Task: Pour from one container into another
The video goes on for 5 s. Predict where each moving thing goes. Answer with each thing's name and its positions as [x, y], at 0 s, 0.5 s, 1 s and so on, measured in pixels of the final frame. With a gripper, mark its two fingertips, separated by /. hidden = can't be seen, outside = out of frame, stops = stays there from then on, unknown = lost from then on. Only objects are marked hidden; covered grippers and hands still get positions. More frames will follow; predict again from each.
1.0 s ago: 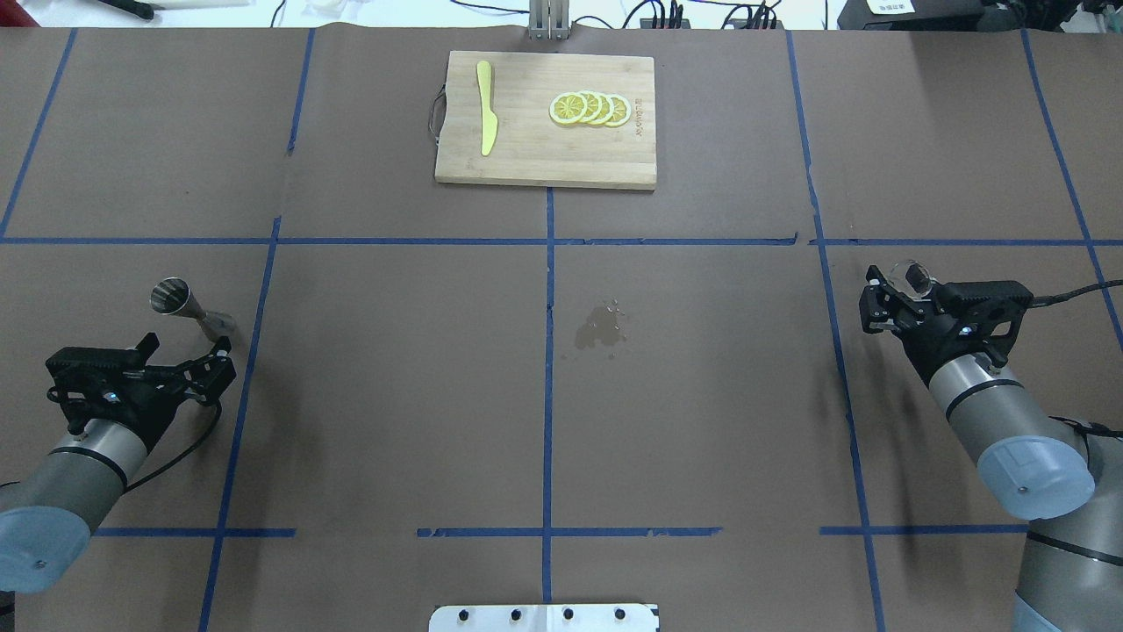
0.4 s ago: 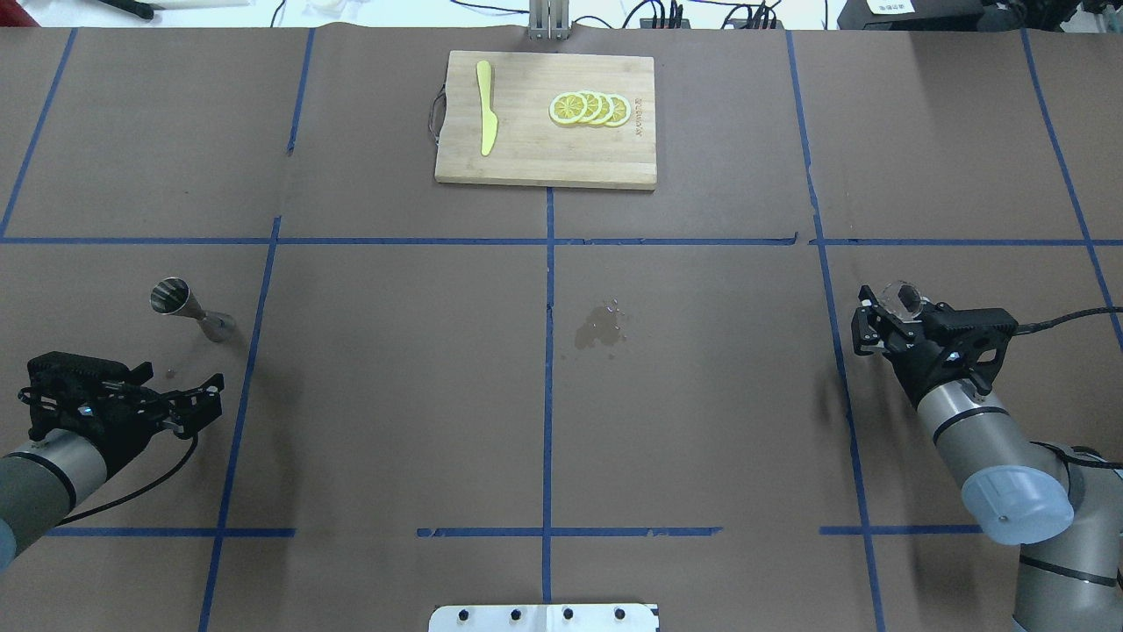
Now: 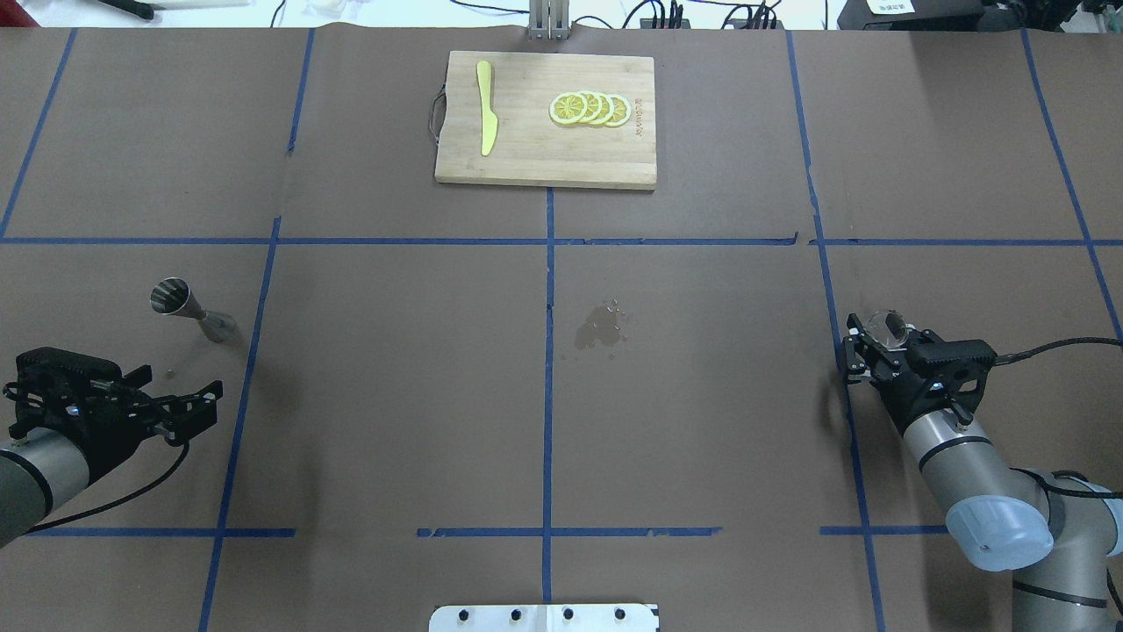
robot's left gripper: [161, 371]/[225, 386] [157, 369]/[221, 386] [155, 365]/[219, 381] [157, 364]/[221, 382] [161, 367]/[225, 384] [159, 383]/[226, 402] [132, 386]/[201, 410] [134, 390]/[203, 416] [132, 367]/[200, 397] [146, 290]/[218, 325] [148, 192]/[222, 233]
robot's right gripper: [849, 317]/[883, 314] [842, 328]/[875, 324] [829, 334]/[884, 328] [834, 340]/[897, 333] [849, 350]/[912, 341] [873, 377]/[936, 366] [870, 418]/[932, 403] [899, 481]/[958, 459] [918, 505]/[980, 486] [943, 473]/[1009, 460] [999, 436]/[1065, 417]

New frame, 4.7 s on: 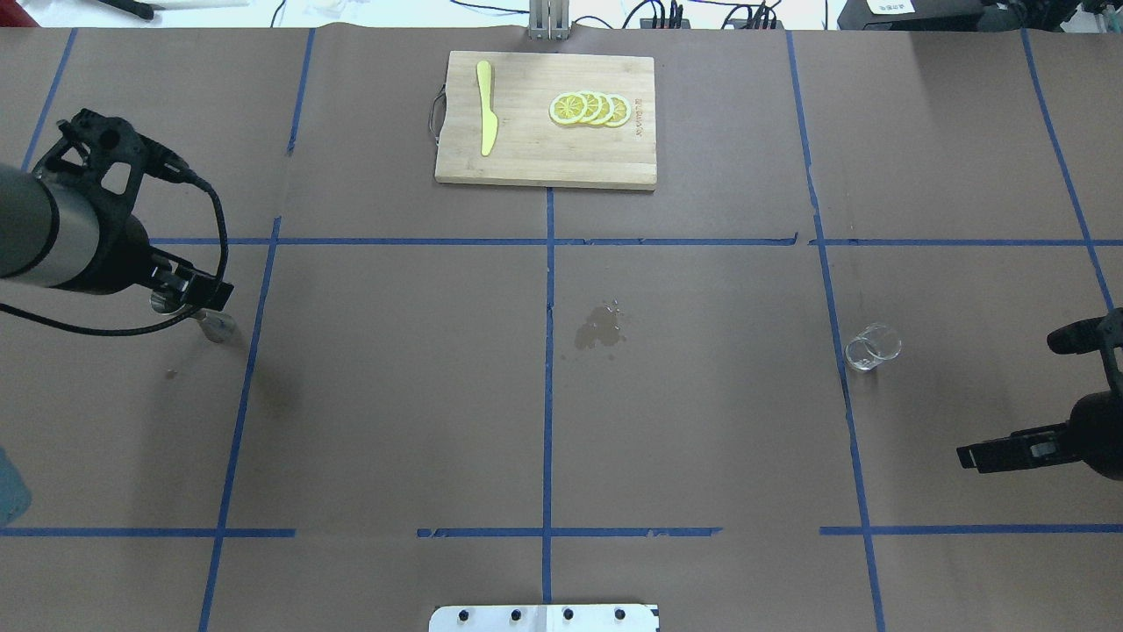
robot's left gripper: [154, 255]/[228, 292] [118, 154]/[190, 195] [6, 94]/[74, 131] outside outside outside outside outside outside stops
robot's right gripper: [960, 459]/[1026, 444] [1029, 414]/[1095, 392] outside outside outside outside outside outside outside stops

